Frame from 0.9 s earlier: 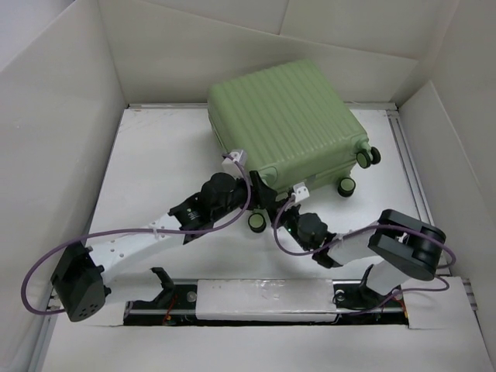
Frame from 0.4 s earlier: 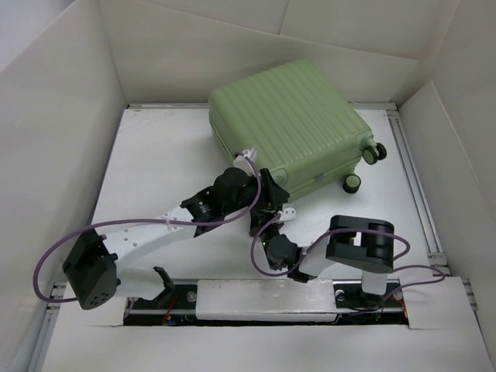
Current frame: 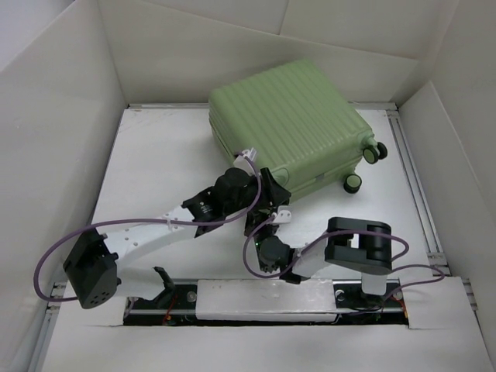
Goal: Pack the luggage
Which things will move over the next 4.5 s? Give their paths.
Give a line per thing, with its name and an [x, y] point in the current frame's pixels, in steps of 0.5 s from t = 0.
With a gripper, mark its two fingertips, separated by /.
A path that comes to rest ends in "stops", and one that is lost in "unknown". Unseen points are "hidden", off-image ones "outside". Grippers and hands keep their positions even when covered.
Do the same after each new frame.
robot's left gripper: [279, 195]/[291, 194] [250, 166]/[271, 168] [235, 220]/[251, 220] [252, 215]/[268, 216] [263, 204]/[274, 205] [267, 206]/[269, 206] [258, 201]/[260, 202] [239, 186]/[240, 186] [206, 184]/[229, 178] [207, 197]/[228, 195]
robot's right gripper: [247, 207]/[249, 207] [222, 253]/[242, 244] [253, 254]/[279, 249] [288, 206]/[316, 205] [266, 201]/[293, 191] [274, 197]/[298, 189] [277, 199]/[291, 194] [279, 203]/[293, 197] [258, 213]/[283, 199] [327, 194]/[349, 182]

